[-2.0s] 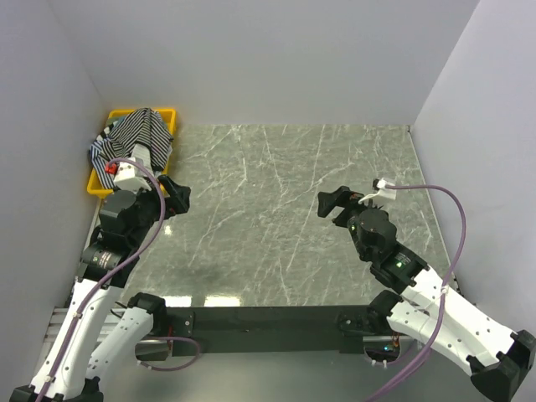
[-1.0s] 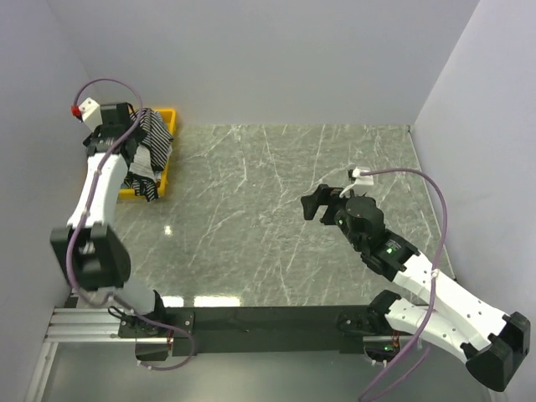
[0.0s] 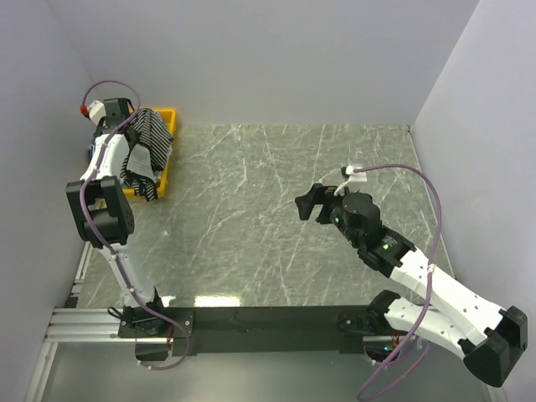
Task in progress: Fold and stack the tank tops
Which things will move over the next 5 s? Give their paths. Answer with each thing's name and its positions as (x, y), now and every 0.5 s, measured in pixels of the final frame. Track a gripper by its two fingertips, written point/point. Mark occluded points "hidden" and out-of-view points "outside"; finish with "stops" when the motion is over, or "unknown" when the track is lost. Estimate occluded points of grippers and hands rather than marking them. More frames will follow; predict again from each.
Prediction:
black and white striped tank top: (142, 147) (142, 147) (142, 147) (142, 147) (142, 147) (142, 148) (161, 151) (254, 164) (271, 184) (211, 196) (211, 194)
robot's left gripper: (130, 144)/(130, 144) (129, 127)/(129, 127) (175, 79)/(175, 79) (133, 132)/(150, 114) (140, 153)/(153, 139) (142, 143)/(142, 143) (162, 82)/(162, 82) (275, 125)/(275, 125) (260, 139)/(260, 139) (210, 138)/(210, 138) (208, 139)/(217, 130)
robot's right gripper: (297, 198)/(323, 197) (297, 198)/(323, 197) (296, 189)/(322, 188) (292, 190)/(318, 189) (291, 195)/(317, 193) (291, 196)/(317, 194) (292, 184)/(319, 183) (322, 173)/(350, 178) (331, 190)/(357, 198) (290, 201)/(314, 202) (254, 213)/(274, 209)

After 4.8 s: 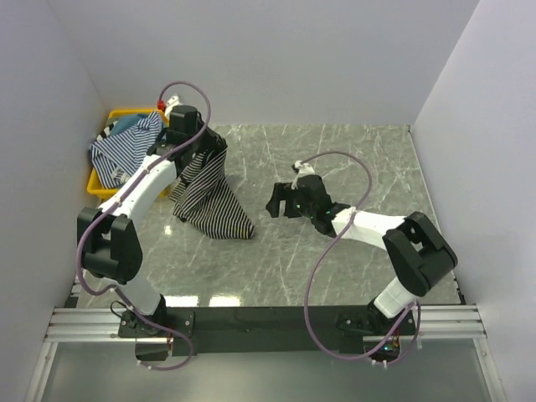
black and white striped tank top: (210, 194) (213, 193) (215, 192) (225, 197) (234, 202) (245, 209) (258, 221) stops
robot's left gripper: (213, 138)/(216, 135) (201, 147)/(216, 134) (207, 191)/(220, 180) (209, 219)/(214, 215) (221, 218)/(232, 208) (214, 225)/(227, 216) (245, 246)/(261, 243) (279, 263)/(297, 260) (289, 272)/(302, 270) (290, 267)/(301, 264) (284, 258)/(284, 258)
robot's right gripper: (266, 207)/(287, 205) (239, 227)/(255, 221) (244, 219)/(244, 219) (244, 197)/(244, 197) (243, 189)/(244, 189) (246, 201)/(264, 199) (293, 213)/(310, 216) (307, 217)/(324, 221) (316, 212)/(331, 218) stops

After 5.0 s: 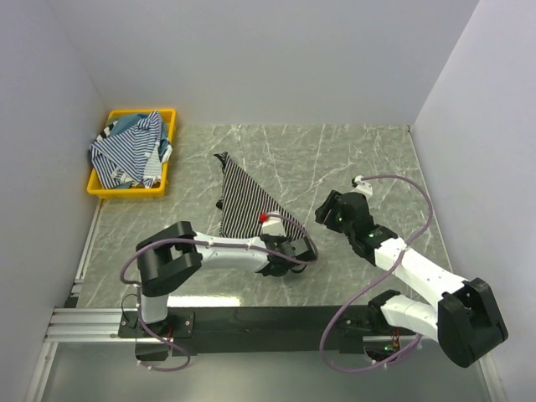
black and white striped tank top: (256, 219) (249, 209) (246, 205) (245, 201) (242, 197) (242, 191) (246, 188) (246, 187) (245, 189) (244, 189) (242, 179)
robot's left gripper: (282, 257)/(282, 257) (260, 193)/(260, 193) (255, 167)/(255, 167) (251, 155)/(251, 155) (247, 149)/(247, 149) (241, 144)/(241, 144) (230, 137)/(230, 137) (225, 134)/(225, 134) (223, 133)/(223, 133) (220, 132)/(220, 132) (198, 128)/(198, 128)
robot's right gripper: (317, 211)/(332, 216) (305, 226)/(318, 230) (280, 236)/(296, 237) (252, 225)/(269, 224) (249, 214)/(267, 214) (248, 196)/(262, 197) (263, 189)/(276, 191) (267, 188)/(279, 190) (269, 203)/(281, 205) (273, 207)/(280, 208) (301, 186)/(301, 186)

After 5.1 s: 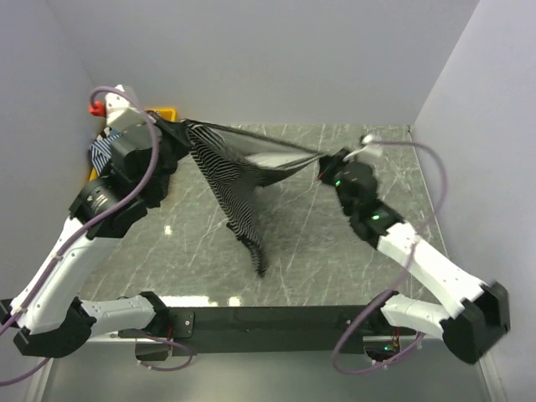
black and white striped tank top: (242, 176) (280, 171) (265, 156) (274, 93) (275, 157) (272, 221) (269, 223) stops
robot's left gripper: (184, 123)/(184, 123) (165, 122)/(165, 122) (193, 70)/(193, 70) (179, 29)/(179, 29) (227, 230)/(228, 229) (209, 237)/(217, 226) (195, 204)/(199, 200) (198, 205)/(202, 202) (203, 193)/(204, 192) (202, 183)/(206, 180) (195, 180)/(201, 176)
robot's right gripper: (321, 157)/(321, 157) (372, 131)/(372, 131) (347, 94)/(347, 94) (365, 37)/(365, 37) (336, 212)/(349, 216) (324, 229)/(338, 233) (312, 220)/(328, 225) (316, 198)/(328, 202) (327, 192)/(327, 192) (327, 186)/(337, 190) (320, 193)/(322, 194)

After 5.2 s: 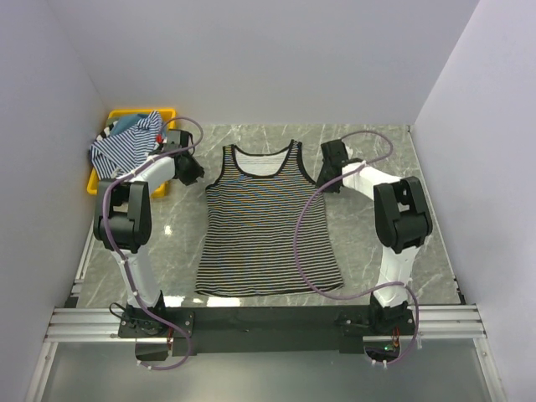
black and white striped tank top: (267, 224) (294, 207) (294, 207) (294, 207) (294, 207) (294, 207) (293, 208) (292, 210) (292, 210) (281, 214) (279, 215)
robot's left gripper: (197, 181)/(203, 177) (206, 175)/(215, 169) (217, 183)/(219, 181) (218, 183)/(219, 182) (218, 184)/(219, 183) (218, 183)/(219, 182) (218, 183)/(220, 182) (223, 193)/(228, 188) (226, 190)/(226, 190) (212, 188)/(212, 188) (209, 183)/(209, 183)
robot's right gripper: (322, 190)/(322, 190) (335, 163)/(347, 168) (281, 196)/(284, 196) (237, 253)/(240, 252) (237, 265)/(243, 262) (237, 273)/(243, 269) (243, 276)/(246, 274) (244, 278)/(244, 278) (245, 274)/(245, 274) (237, 281)/(237, 281) (221, 281)/(221, 281)

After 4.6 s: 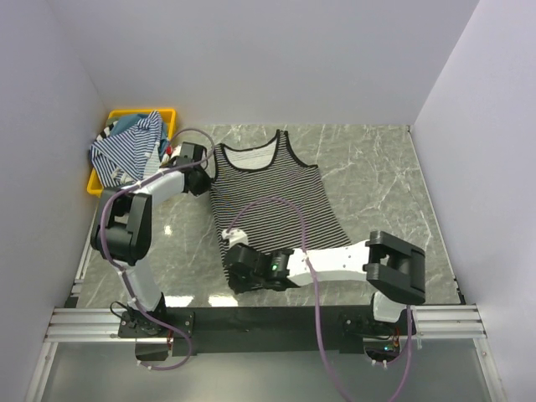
robot's left gripper: (208, 188)/(208, 188) (215, 179)/(215, 179) (244, 172)/(244, 172) (256, 174)/(256, 174) (255, 174)/(262, 170) (267, 165)/(277, 160) (286, 173)/(296, 170) (280, 221)/(288, 219) (265, 236)/(269, 235) (248, 240)/(252, 238) (235, 231)/(244, 229)
robot's right gripper: (230, 285)/(230, 285) (226, 278)/(226, 278) (255, 270)/(255, 270) (268, 273)/(268, 273) (272, 271)/(279, 270) (308, 240)/(320, 244) (335, 214)/(346, 221) (318, 168)/(328, 173) (310, 174)/(318, 177) (313, 181)/(313, 181) (316, 192)/(319, 193)

